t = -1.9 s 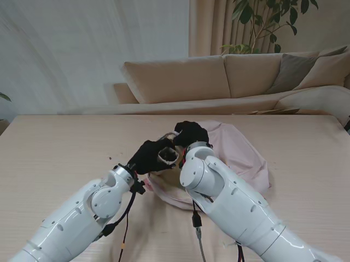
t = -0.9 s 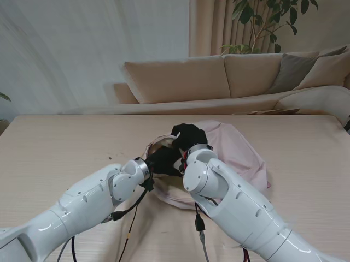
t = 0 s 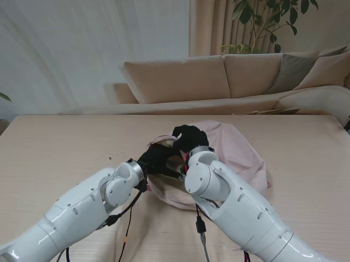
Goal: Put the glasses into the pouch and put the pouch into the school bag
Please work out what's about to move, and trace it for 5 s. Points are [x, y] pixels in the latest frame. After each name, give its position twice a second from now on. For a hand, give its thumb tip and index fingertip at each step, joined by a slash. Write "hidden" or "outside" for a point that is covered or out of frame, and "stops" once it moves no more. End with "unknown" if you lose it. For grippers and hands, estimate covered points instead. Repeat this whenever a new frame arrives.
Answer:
pink school bag: [209, 164] [209, 164] [207, 166] [206, 167] [206, 168] [208, 167] [212, 166] [214, 165] stops
left hand: [182, 177]/[181, 158] [162, 169]/[157, 162] [144, 165]/[138, 161] [136, 164]/[131, 160] [135, 166]/[129, 162] [134, 168]/[130, 161] [137, 169]/[135, 156] [145, 168]/[144, 152] [150, 166]/[149, 156] [152, 166]/[151, 161] [150, 162]/[150, 143]
right hand: [174, 146]/[174, 136] [175, 147]/[174, 136] [161, 168]/[162, 155] [153, 187]/[159, 161] [152, 194]/[156, 161] [156, 187]/[156, 163] [166, 182]/[164, 162] [171, 180]/[168, 161] [172, 179]/[169, 160] [173, 178]/[171, 159] [174, 177]/[172, 159]

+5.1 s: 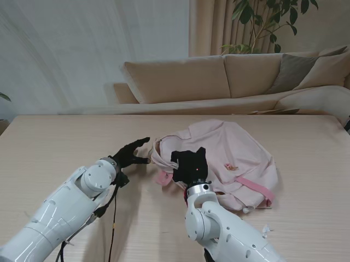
pink school bag: [216, 165] [216, 165] [217, 163] [217, 162] [215, 161] [213, 162] [213, 162] [213, 162] [213, 162] [217, 162] [230, 163]
left hand: [150, 161]/[149, 139] [153, 159]/[152, 149] [155, 162]/[149, 156] [150, 170]/[144, 164] [148, 190]/[140, 176] [148, 193]/[140, 178] [148, 192]/[140, 176] [148, 192]/[140, 176] [148, 192]/[140, 175] [149, 186]/[141, 170] [147, 184]/[141, 169]
right hand: [174, 177]/[172, 159] [174, 178]/[172, 160] [175, 172]/[174, 155] [170, 170]/[170, 153] [166, 172]/[165, 156] [161, 174]/[159, 157] [162, 165]/[158, 147] [163, 160]/[155, 138] [163, 158]/[158, 147] [170, 156]/[165, 145] [185, 148]/[183, 138]

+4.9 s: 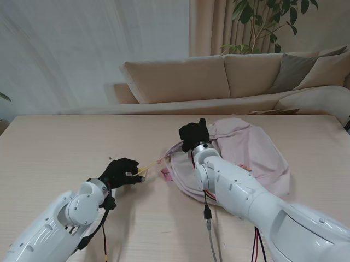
pink school bag: [230, 162] [234, 165] [234, 166] [234, 167] [234, 168] [232, 168] [224, 165] [228, 166] stops
left hand: [144, 179]/[138, 164] [156, 205]/[152, 188] [155, 200]/[150, 183] [153, 196]/[148, 179] [150, 194]/[144, 178] [144, 187]/[139, 172] [143, 172]/[136, 157] [161, 191]/[156, 175] [170, 205]/[164, 188] [159, 198]/[154, 183] [155, 196]/[151, 181]
right hand: [184, 149]/[182, 139] [189, 145]/[190, 135] [181, 149]/[171, 138] [179, 157]/[162, 148] [185, 165]/[168, 161] [178, 158]/[170, 153] [171, 144]/[168, 135] [177, 143]/[176, 134] [178, 143]/[178, 135] [178, 147]/[168, 136] [183, 158]/[165, 150]

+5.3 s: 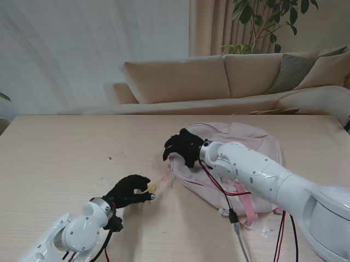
pink school bag: [229, 168] [231, 168] [224, 167] [217, 168] [222, 170] [223, 171] [223, 171] [223, 171] [224, 171] [225, 171] [228, 173]
left hand: [155, 196]/[150, 181] [153, 196]/[148, 181] [147, 189]/[141, 174] [149, 185]/[142, 170] [166, 201]/[158, 186] [172, 210]/[165, 195] [162, 206]/[155, 190] [151, 201]/[145, 186] [151, 199]/[145, 184] [152, 190]/[146, 176] [161, 184]/[155, 171]
right hand: [186, 164]/[165, 159] [183, 163]/[172, 160] [173, 156]/[167, 149] [167, 150]/[163, 140] [172, 152]/[169, 142] [172, 153]/[169, 142] [173, 155]/[162, 147] [177, 162]/[153, 157] [178, 160]/[162, 154] [178, 154]/[172, 146] [182, 146]/[180, 136]

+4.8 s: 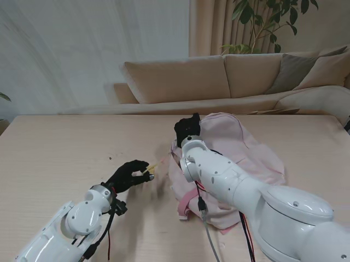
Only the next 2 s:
pink school bag: [225, 171] [232, 175] [232, 178] stops
left hand: [154, 176]/[148, 164] [172, 196]/[166, 181] [168, 210]/[162, 192] [161, 183]/[156, 165] [155, 156]/[150, 138]
right hand: [179, 146]/[177, 135] [186, 147]/[185, 136] [184, 148]/[183, 136] [178, 139]/[178, 126] [172, 131]/[173, 115]

